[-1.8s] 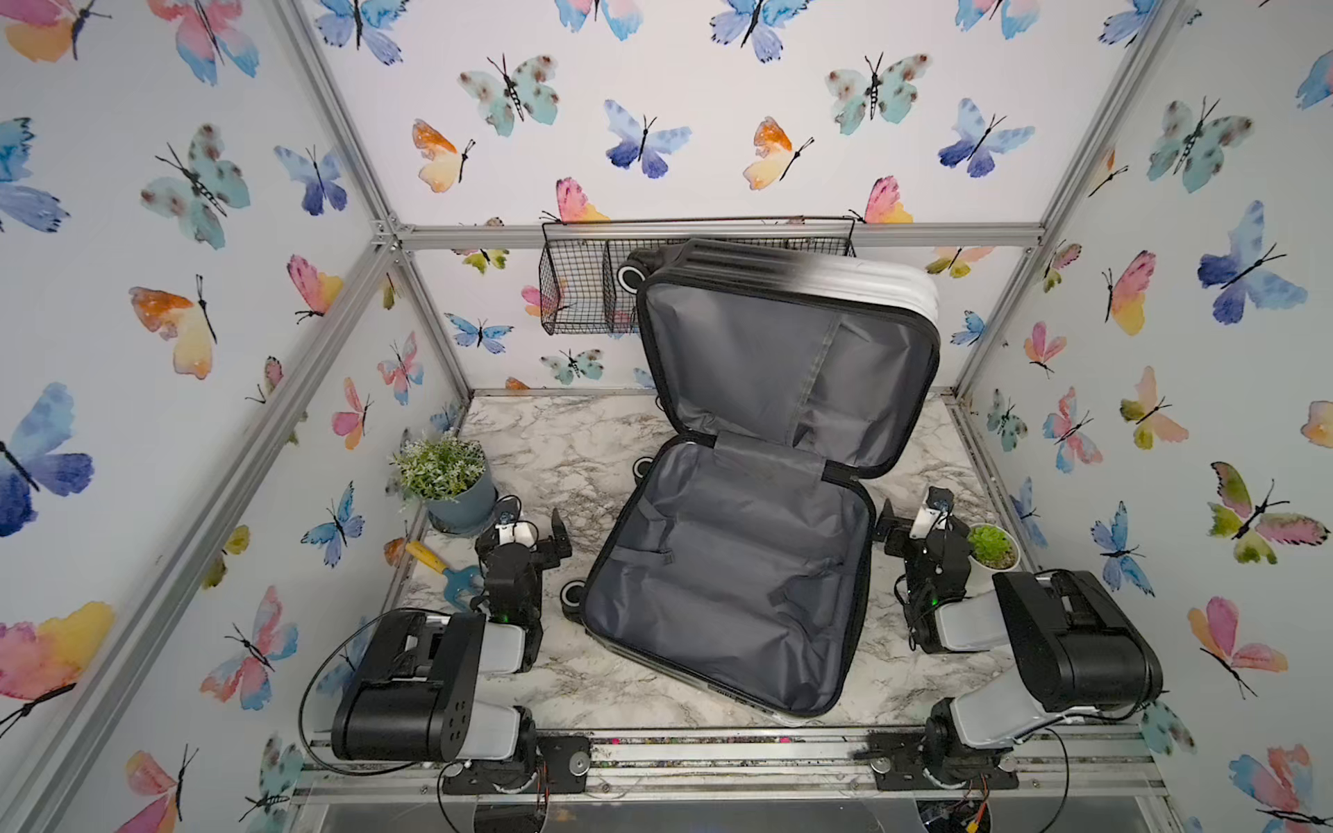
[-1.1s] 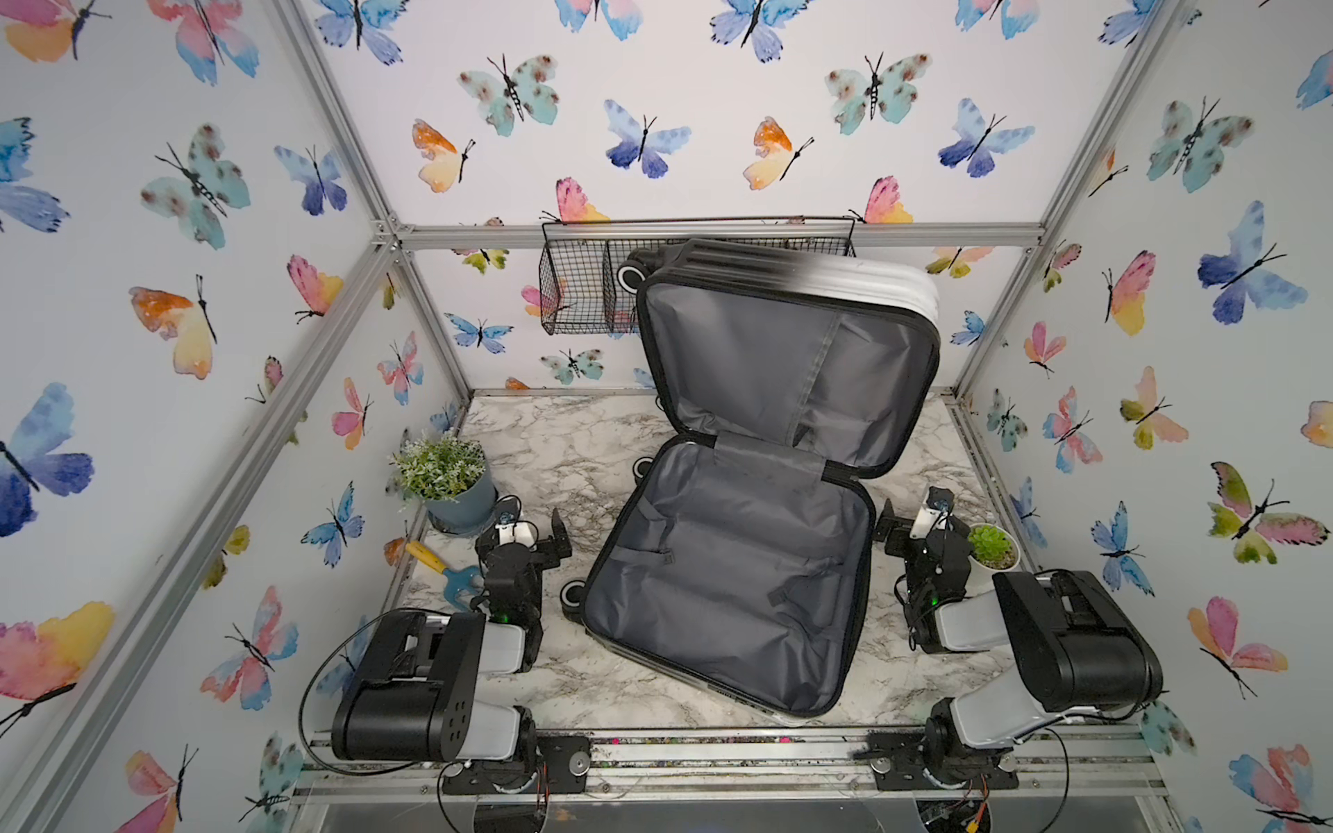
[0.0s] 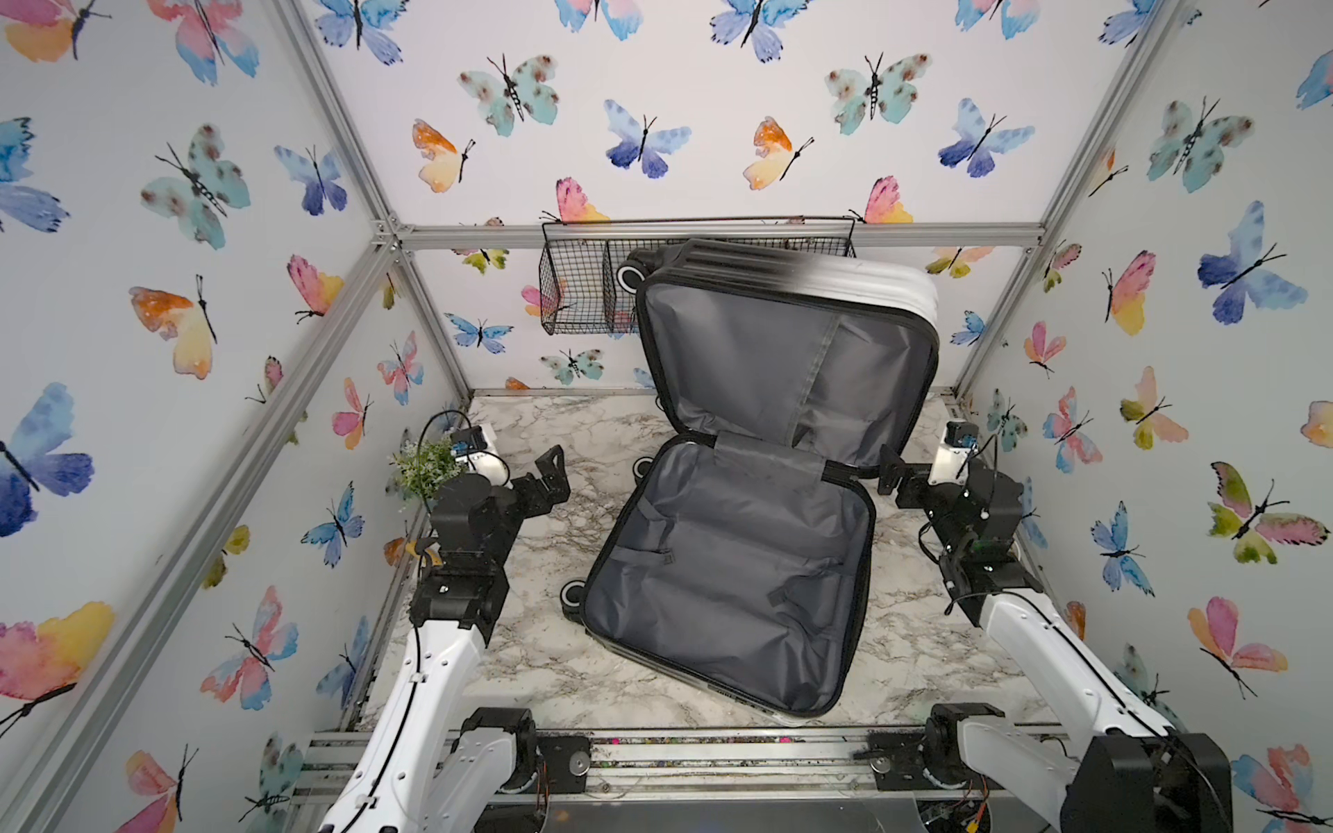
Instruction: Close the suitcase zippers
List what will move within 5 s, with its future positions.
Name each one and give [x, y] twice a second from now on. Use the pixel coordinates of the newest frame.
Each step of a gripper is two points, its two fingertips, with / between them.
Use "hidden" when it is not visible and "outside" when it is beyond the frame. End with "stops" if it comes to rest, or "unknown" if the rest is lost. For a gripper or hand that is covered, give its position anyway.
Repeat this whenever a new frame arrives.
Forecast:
black and white suitcase: [754, 477] [754, 477] [754, 477] [750, 477] [742, 475] [719, 473] [683, 502] [668, 530] [660, 544] stops
robot's left gripper: [502, 464]/[558, 450] [584, 468]/[613, 437] [663, 364]/[681, 314] [711, 295]/[729, 247] [736, 277]/[740, 266] [724, 305]/[725, 301] [660, 395]/[662, 391] [617, 492]/[637, 454] [531, 491]/[557, 445] [519, 479]/[568, 436] [552, 456]/[594, 422]
robot's right gripper: [883, 448]/[938, 449] [858, 504]/[900, 516] [830, 544]/[860, 560] [839, 550]/[854, 559] [840, 551]/[846, 555] [821, 532]/[825, 536] [801, 502]/[816, 523] [849, 484]/[873, 509] [842, 448]/[869, 468] [812, 453]/[839, 468] [821, 437]/[848, 454]

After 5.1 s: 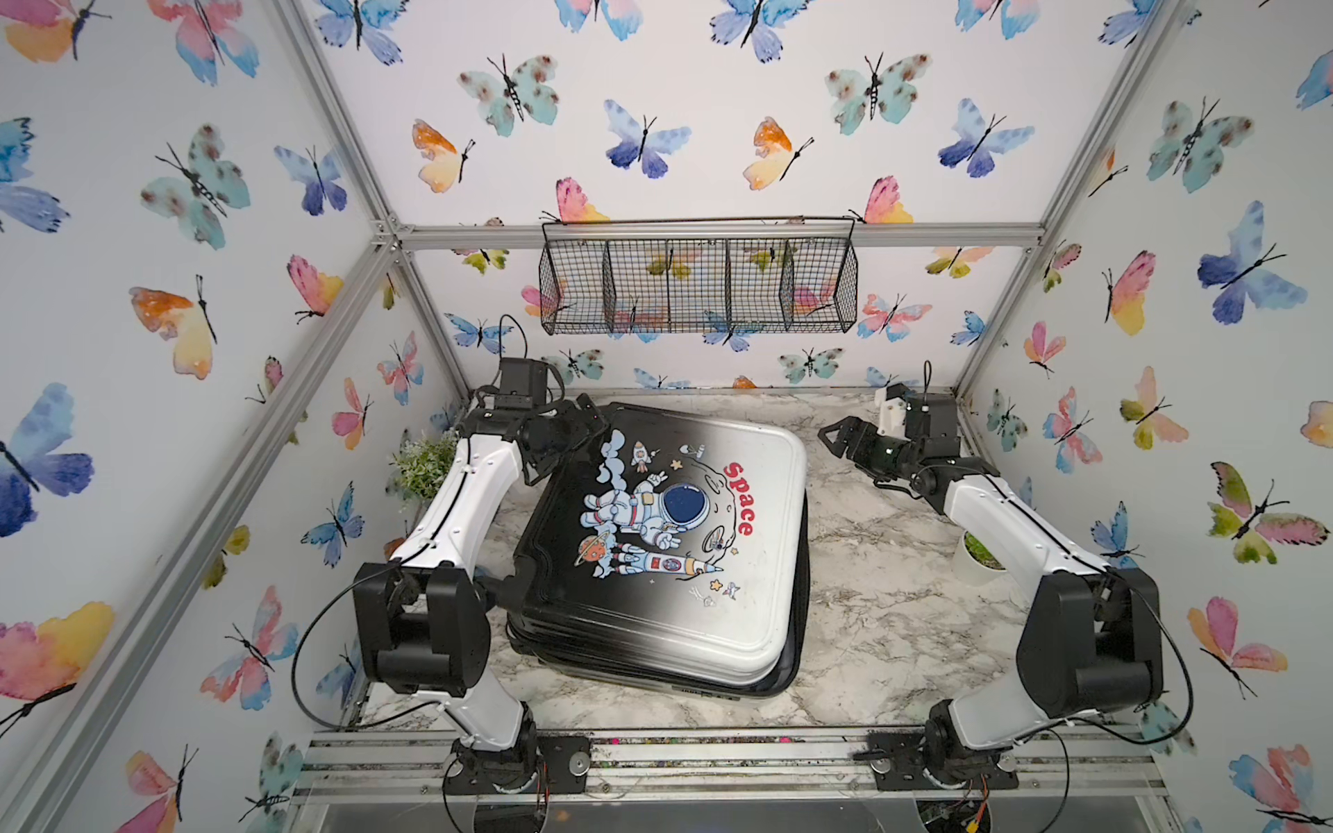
black and white suitcase: [660, 548] [664, 551] [668, 579] [669, 585] [669, 585] [669, 585] [672, 584] [675, 575] [675, 535] [664, 514] [657, 507]
robot's left gripper: [560, 453]/[600, 420] [588, 423]/[626, 394] [670, 404]/[709, 384] [632, 385]/[679, 372] [442, 470]/[503, 439] [469, 608]/[500, 577] [508, 608]/[524, 590] [518, 593]/[521, 590] [523, 562]/[525, 560] [515, 516]/[518, 514] [502, 489]/[505, 488]
robot's right gripper: [819, 434]/[844, 451] [804, 447]/[825, 459] [796, 495]/[817, 501] [814, 502]/[844, 508] [811, 493]/[841, 490] [807, 492]/[836, 486] [808, 496]/[837, 491] [816, 521]/[847, 514] [853, 521]/[893, 510] [830, 542]/[855, 525] [803, 570]/[813, 542]

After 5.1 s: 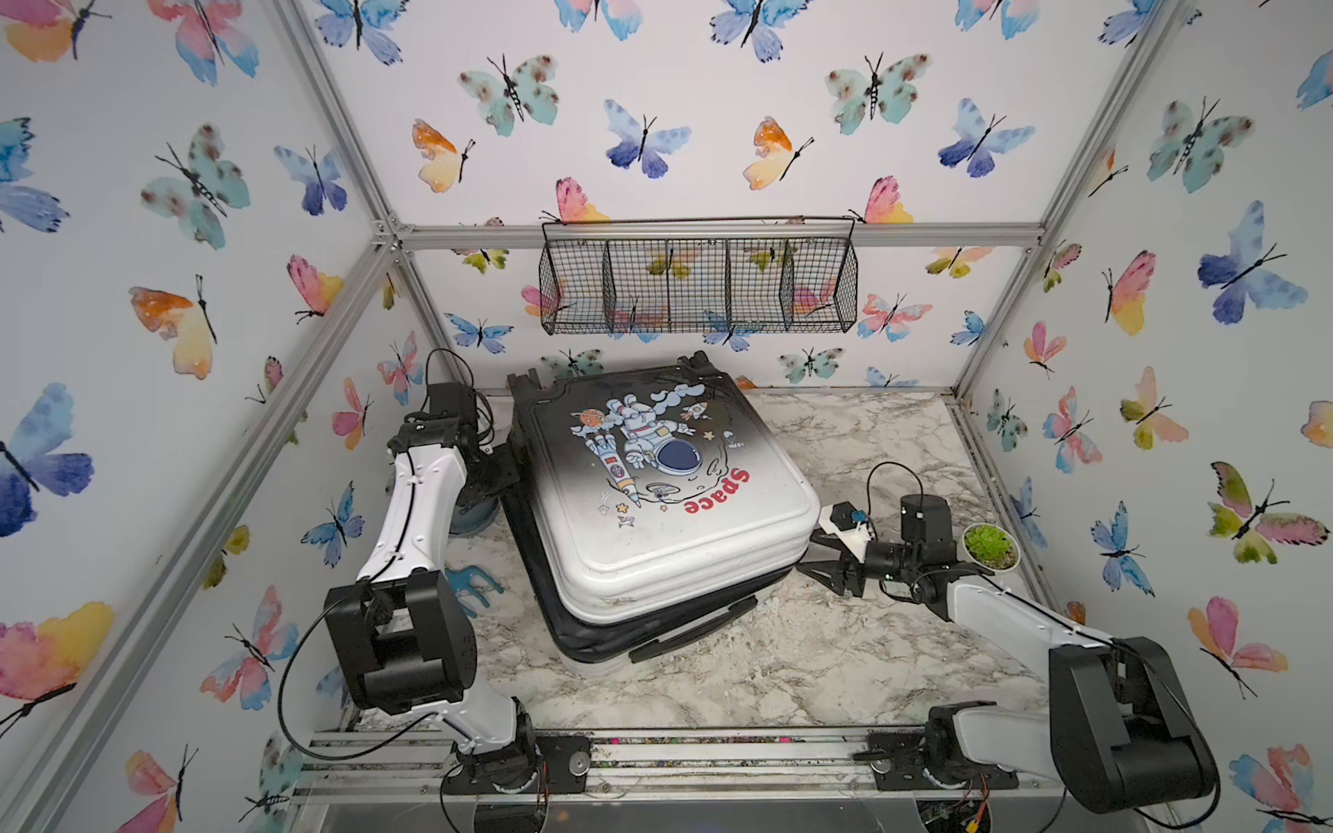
robot's left gripper: [502, 487]/[505, 485] [497, 474]/[501, 473] [498, 467]/[501, 466] [499, 461]/[502, 460] [499, 459]/[503, 458] [498, 458]/[501, 457] [495, 471]/[498, 470] [490, 476]/[493, 475] [484, 475]/[487, 474] [492, 483]/[495, 482] [501, 538]/[504, 535]
robot's right gripper: [798, 565]/[806, 538] [781, 569]/[791, 546] [778, 565]/[792, 543] [767, 568]/[771, 547] [765, 565]/[765, 555] [765, 551]/[765, 550] [785, 565]/[786, 564] [778, 593]/[778, 593] [756, 636]/[757, 635] [719, 643]/[719, 642] [744, 597]/[744, 596]

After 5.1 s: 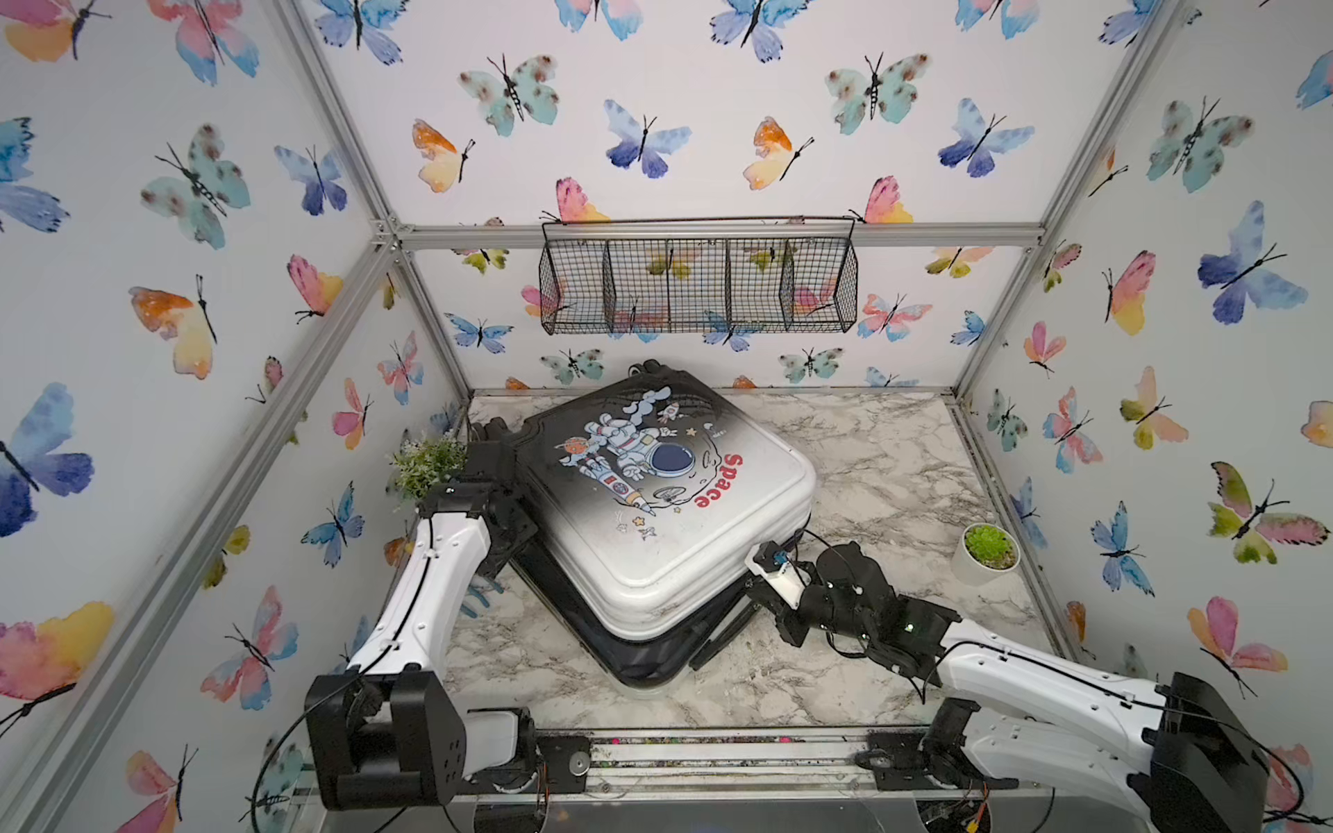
black and white suitcase: [654, 519] [674, 525] [695, 535] [712, 554] [669, 505] [668, 483] [677, 476] [688, 465] stops
robot's left gripper: [506, 549]/[509, 546] [535, 572]/[538, 569] [540, 559]/[542, 556] [551, 545]/[554, 542] [548, 576]/[550, 573] [588, 598]/[607, 569] [551, 571]/[603, 537] [499, 478]/[562, 489] [537, 499]/[578, 537] stops
robot's right gripper: [746, 594]/[746, 593] [751, 631]/[751, 630] [730, 669]/[730, 668] [712, 696]/[712, 695] [764, 606]/[765, 605] [788, 550]/[788, 549] [808, 525]/[808, 524] [823, 493]/[824, 493] [828, 478]/[829, 477] stops

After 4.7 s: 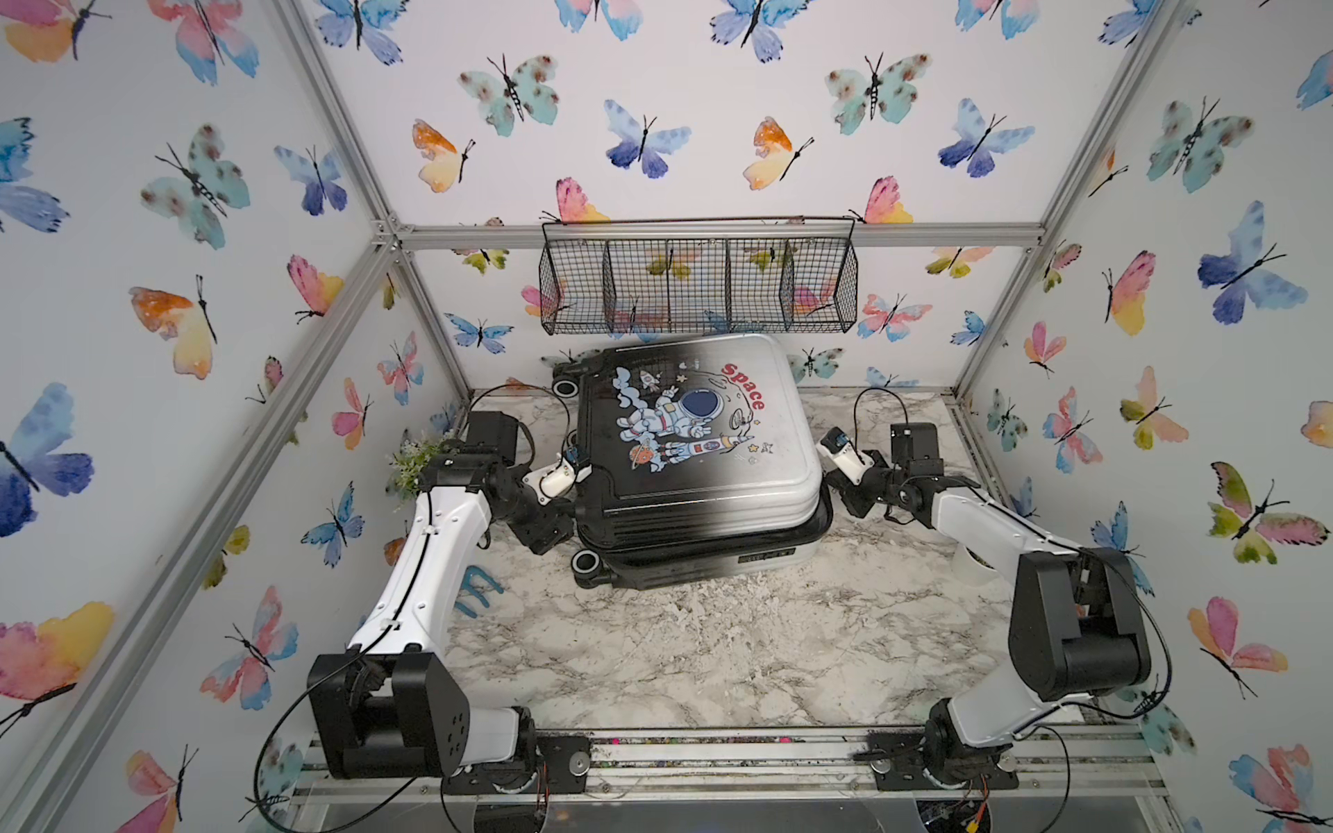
black and white suitcase: [696, 460] [696, 460] [702, 458] [702, 458] [702, 458] [702, 458] [702, 458] [708, 467] [717, 482] [716, 480] [712, 465]
robot's left gripper: [540, 500]/[568, 535] [551, 501]/[569, 524] [549, 470]/[575, 504] [544, 513]/[574, 552] [550, 496]/[572, 529] [554, 499]/[571, 525] [556, 497]/[571, 523] [552, 488]/[570, 510] [542, 480]/[562, 491] [543, 476]/[567, 484] [534, 483]/[570, 482]
robot's right gripper: [829, 479]/[829, 478] [829, 479]/[829, 478] [836, 478]/[837, 478] [837, 479]/[837, 478] [837, 479]/[837, 479] [837, 479]/[837, 478] [840, 481]/[840, 481] [852, 508]/[852, 508] [848, 562]/[848, 561] [846, 572]/[847, 571] [848, 535]/[848, 534]

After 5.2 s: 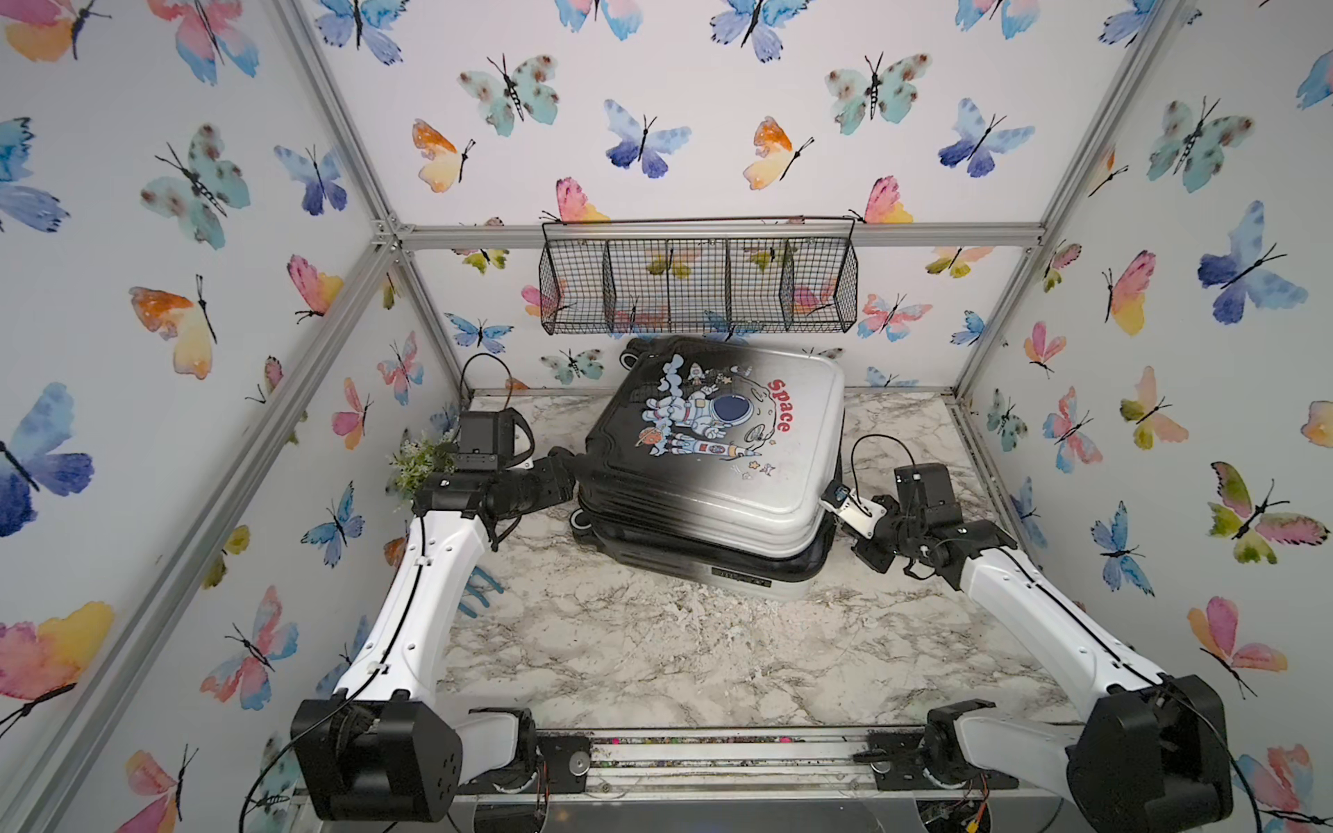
black and white suitcase: [710, 460] [710, 460] [712, 462] [719, 469] [722, 477] [719, 487] [720, 493] [698, 485] [714, 484] [748, 484] [782, 485]
robot's left gripper: [536, 490]/[571, 479] [544, 478]/[568, 443] [551, 485]/[571, 454] [562, 476]/[574, 453] [568, 472]/[576, 447] [559, 473]/[568, 448] [562, 472]/[571, 447] [535, 474]/[543, 448] [555, 528]/[562, 500] [643, 545]/[651, 517] [643, 550]/[649, 522]
robot's right gripper: [849, 530]/[849, 529] [849, 530]/[850, 529] [848, 530]/[849, 529] [847, 533]/[847, 532] [841, 572]/[841, 571] [799, 616]/[799, 615] [750, 652]/[750, 651] [726, 630]/[726, 630] [754, 606]/[755, 605] [699, 606]/[699, 606] [698, 600]/[698, 599]

